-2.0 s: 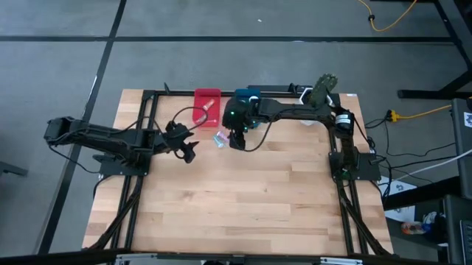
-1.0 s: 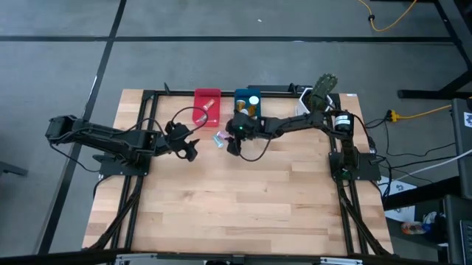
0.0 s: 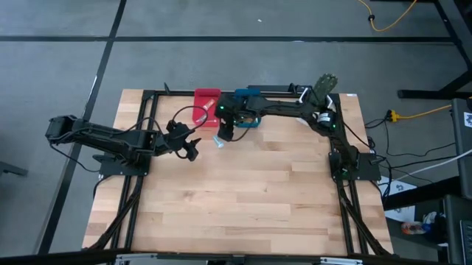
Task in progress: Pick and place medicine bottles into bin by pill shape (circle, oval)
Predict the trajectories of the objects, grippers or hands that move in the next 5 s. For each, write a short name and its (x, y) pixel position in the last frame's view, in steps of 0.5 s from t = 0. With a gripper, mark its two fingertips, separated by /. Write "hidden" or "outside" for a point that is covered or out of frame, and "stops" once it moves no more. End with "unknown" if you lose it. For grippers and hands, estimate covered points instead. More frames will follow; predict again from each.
small pink medicine bottle: hidden (221, 136) (221, 137) (220, 138) (218, 136) (212, 129) (212, 119) (213, 112) stops
robot's right gripper: (222, 128)/(225, 120) (224, 138)/(226, 131) (224, 140)/(226, 132) (223, 141)/(226, 134) (223, 140)/(225, 135) (216, 128)/(217, 124) (207, 115)/(210, 108) (221, 117)/(225, 108) (268, 119)/(271, 110) (270, 113)/(275, 106) (261, 108)/(267, 101)

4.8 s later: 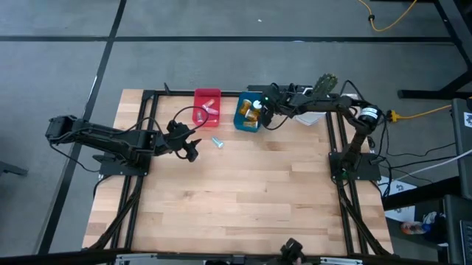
robot's right gripper: (265, 109)/(271, 102) (257, 101)/(263, 94) (249, 115)/(254, 108) (238, 131)/(241, 123) (237, 133)/(240, 124) (234, 135)/(237, 126) (227, 141)/(229, 132) (216, 147)/(219, 138) stops

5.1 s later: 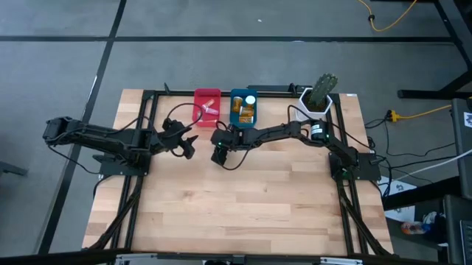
robot's left gripper: (192, 129)/(198, 136) (192, 129)/(198, 136) (192, 130)/(197, 137) (192, 130)/(197, 137) (192, 130)/(197, 137) (191, 130)/(197, 137) (190, 127)/(196, 134) (188, 129)/(193, 137) (191, 136)/(192, 145) (188, 139)/(189, 148) (188, 139)/(188, 147)
robot's right gripper: (215, 148)/(220, 140) (216, 146)/(218, 142) (204, 132)/(205, 126) (208, 113)/(210, 109) (207, 112)/(210, 104) (218, 117)/(222, 108) (254, 112)/(259, 103) (285, 121)/(290, 112) (289, 133)/(293, 124) (291, 137)/(294, 127) (286, 142)/(288, 133)

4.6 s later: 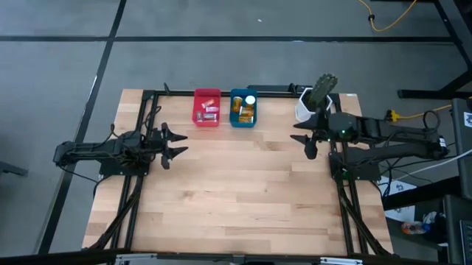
robot's right gripper: (291, 136)/(294, 127) (283, 144)/(285, 135) (285, 152)/(286, 142) (293, 155)/(293, 145) stops

